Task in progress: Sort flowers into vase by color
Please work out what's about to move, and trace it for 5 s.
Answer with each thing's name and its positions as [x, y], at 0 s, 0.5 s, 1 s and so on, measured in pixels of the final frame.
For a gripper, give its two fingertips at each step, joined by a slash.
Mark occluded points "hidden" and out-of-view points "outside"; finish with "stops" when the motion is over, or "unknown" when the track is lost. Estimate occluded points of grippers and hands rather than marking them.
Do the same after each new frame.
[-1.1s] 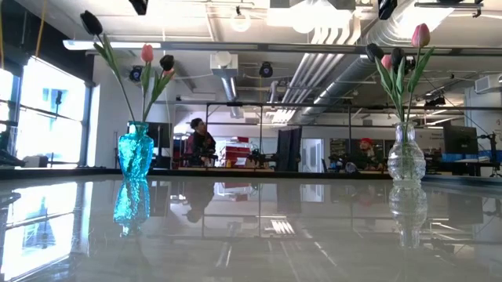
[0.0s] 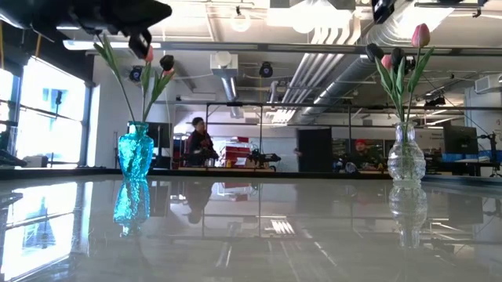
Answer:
robot's left gripper: [173, 12]/[173, 12] [169, 9]/[169, 9] [151, 44]/[151, 44] [131, 50]/[131, 50] [114, 45]/[114, 45] [133, 69]/[133, 69] [141, 68]/[141, 68] [126, 72]/[126, 72] [123, 63]/[123, 63] [124, 63]/[124, 63] [128, 64]/[128, 64]
robot's right gripper: outside [353, 8]/[353, 8] [376, 26]/[376, 26] [376, 44]/[376, 44] [390, 46]/[390, 46] [394, 50]/[394, 50] [393, 52]/[393, 52] [394, 53]/[394, 53] [393, 39]/[393, 39] [397, 51]/[397, 51] [398, 55]/[398, 55]

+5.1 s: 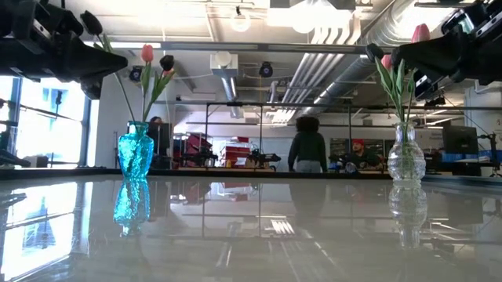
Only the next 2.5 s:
robot's right gripper: [398, 53]/[398, 53] [398, 55]/[398, 55] [391, 63]/[391, 63] stops

